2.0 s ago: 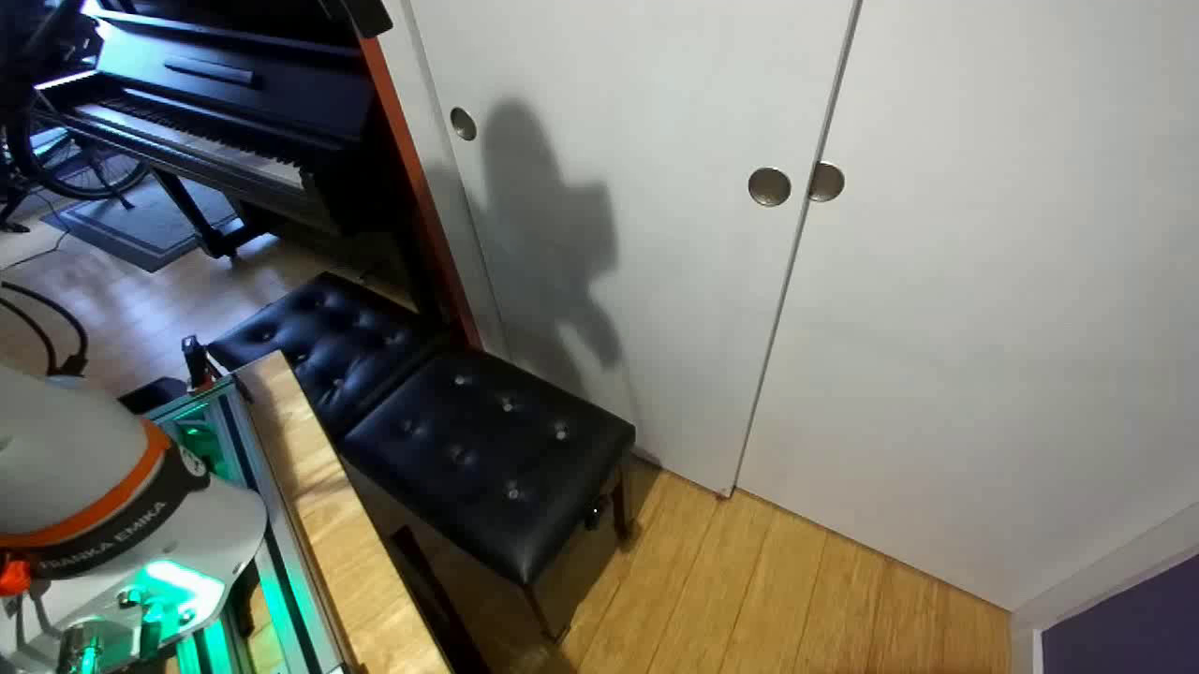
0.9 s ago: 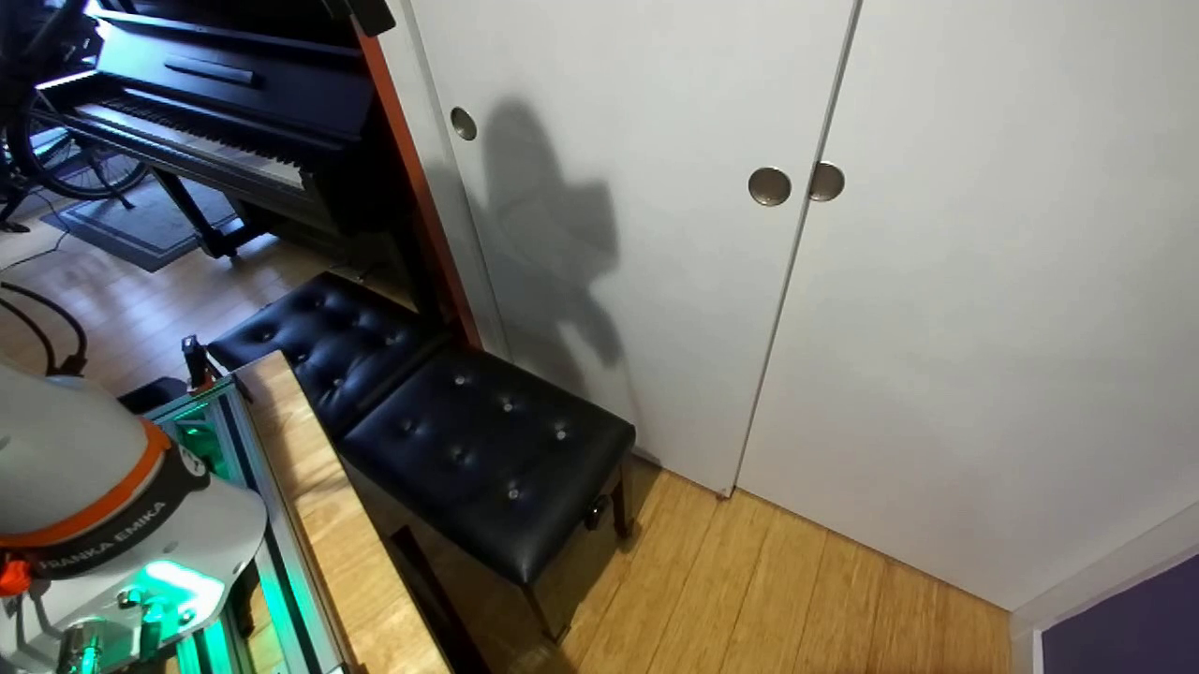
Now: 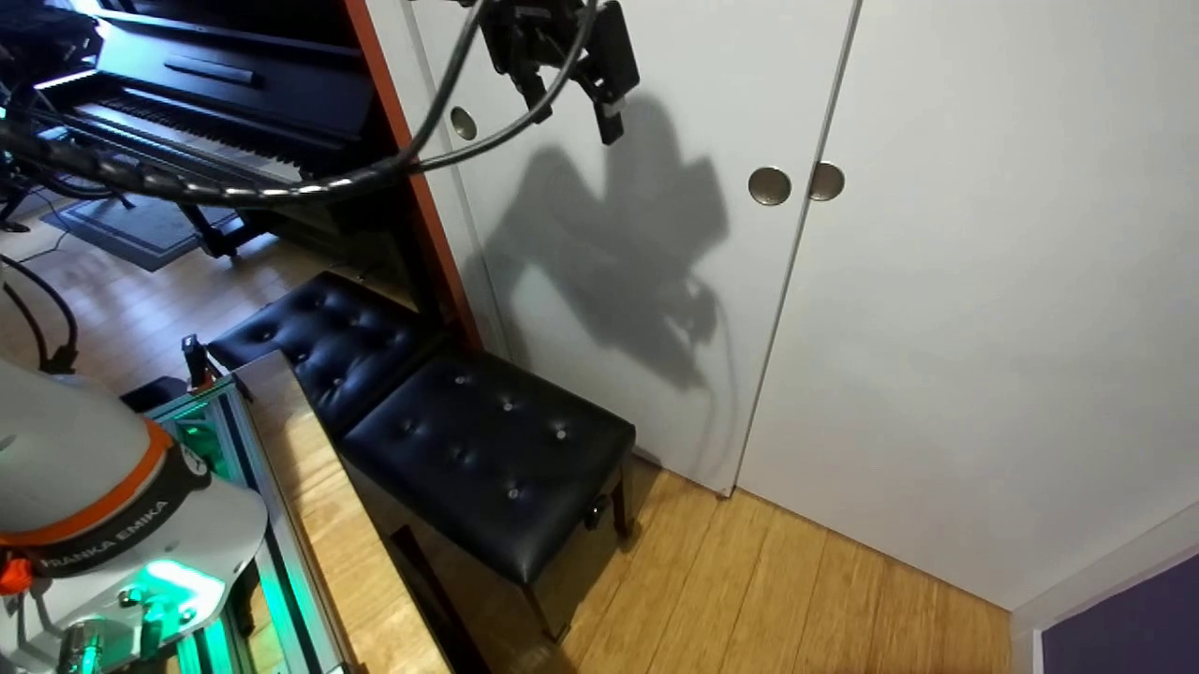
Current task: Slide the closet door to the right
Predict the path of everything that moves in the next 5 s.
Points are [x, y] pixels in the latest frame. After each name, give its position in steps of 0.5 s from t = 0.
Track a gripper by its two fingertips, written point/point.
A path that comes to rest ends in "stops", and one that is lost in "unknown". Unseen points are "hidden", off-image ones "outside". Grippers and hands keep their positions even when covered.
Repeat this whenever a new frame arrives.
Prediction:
gripper: [615, 141]/[549, 124] [689, 171]/[622, 152] [698, 170]/[630, 151] [723, 199]/[655, 181] [736, 224]/[704, 217] [742, 215]/[741, 215] [757, 204]/[756, 204] [773, 202]/[773, 202] [779, 202]/[778, 202] [781, 202]/[780, 202] [798, 204]/[798, 203]

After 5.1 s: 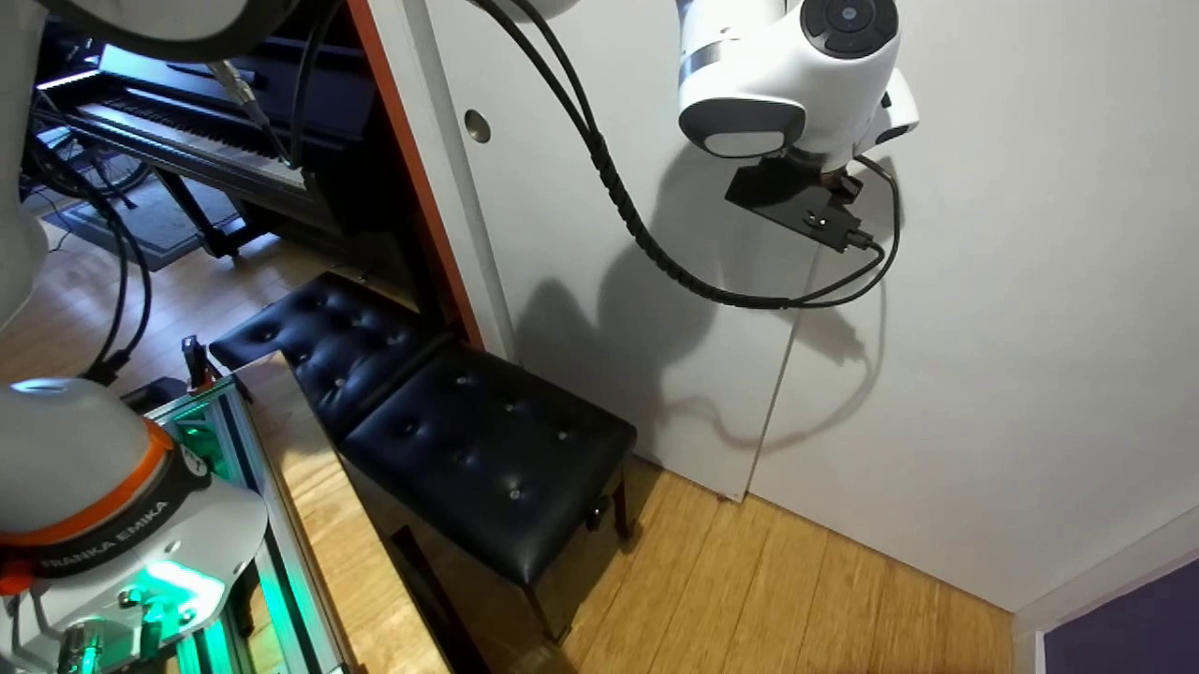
white sliding closet door: [652, 206] [699, 211] [766, 219] [804, 223] stops
gripper: [804, 204]/[803, 204] [864, 209]/[864, 209] [958, 208]/[958, 208] [1064, 194]/[1063, 194] [1060, 250]/[1059, 250] [899, 261]/[898, 260] [823, 247]/[822, 247] [759, 209]/[759, 209] [668, 202]/[668, 201] [659, 200]/[659, 200] [582, 205]/[582, 205]

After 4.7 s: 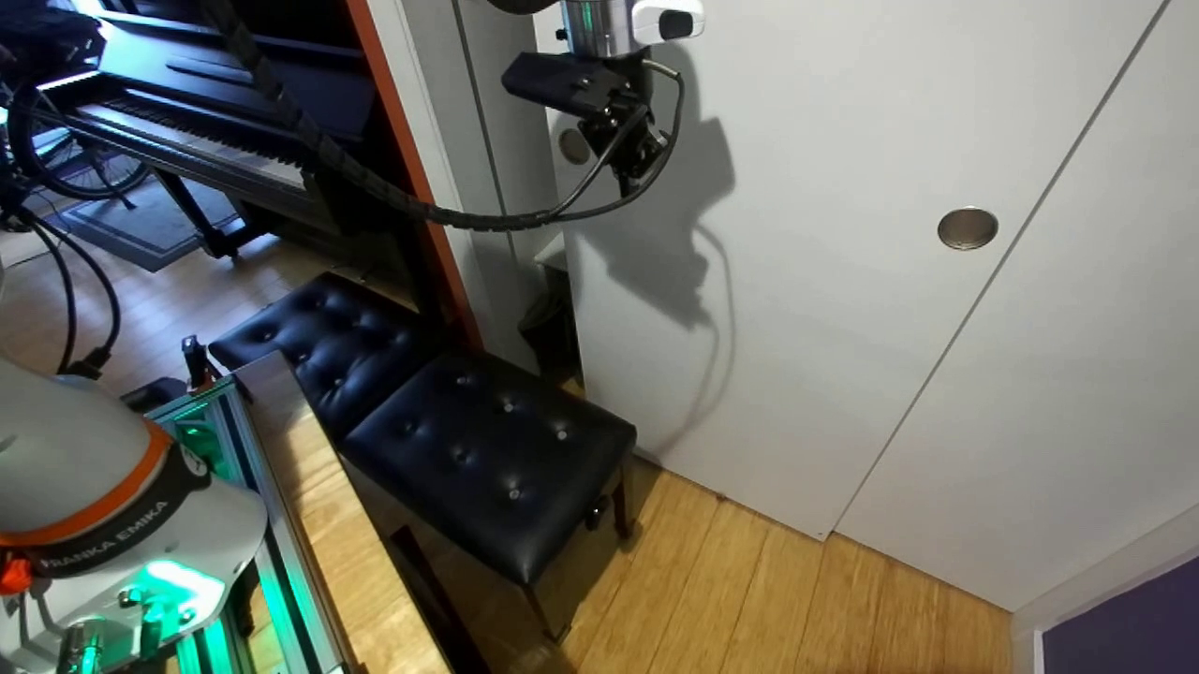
gripper: [635, 200]/[634, 200] [549, 192]/[548, 192] [504, 163]/[503, 162] [510, 156]/[510, 156] [517, 145]/[517, 145] [534, 125]/[534, 125] [544, 121]/[544, 121] [541, 131]/[541, 130] [527, 125]/[527, 125] [546, 116]/[546, 116] [547, 115]/[547, 115]

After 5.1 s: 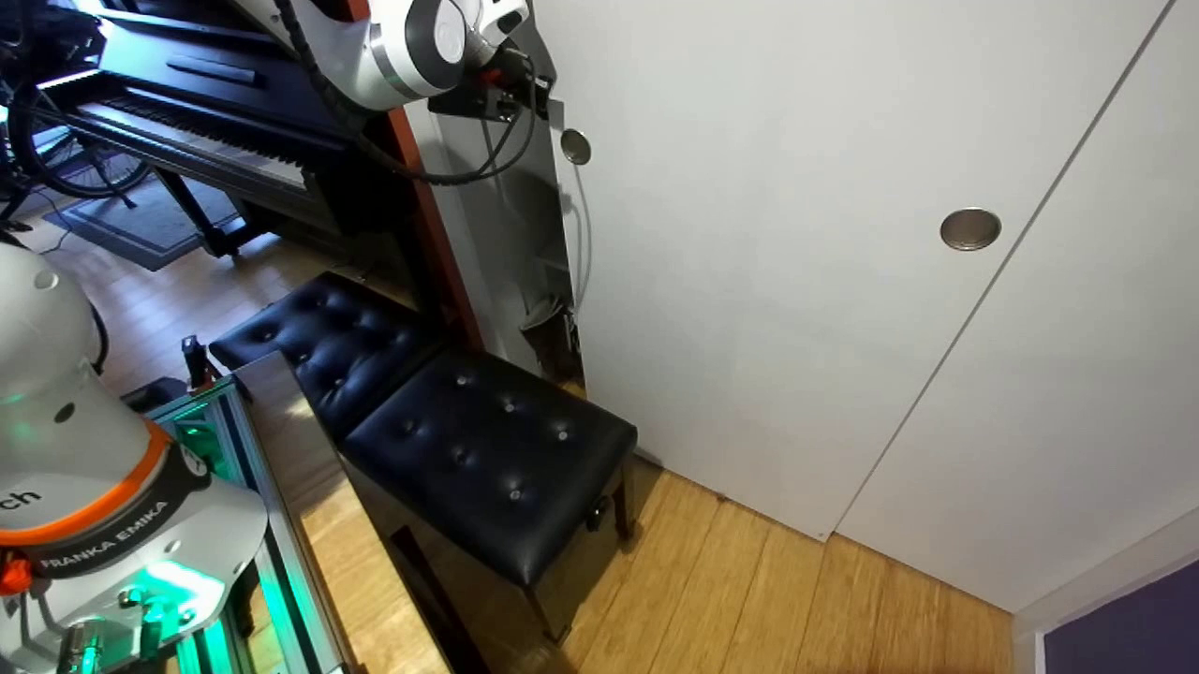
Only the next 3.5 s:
white sliding closet door: [807, 223] [833, 227] [882, 238] [923, 253] [940, 262] stops
gripper: [548, 115]/[548, 115] [558, 117]/[558, 116] [605, 115]/[604, 115] [655, 121]/[654, 121] [687, 132]/[686, 132] [706, 143]/[706, 143] [687, 165]/[686, 165] [622, 142]/[599, 137]

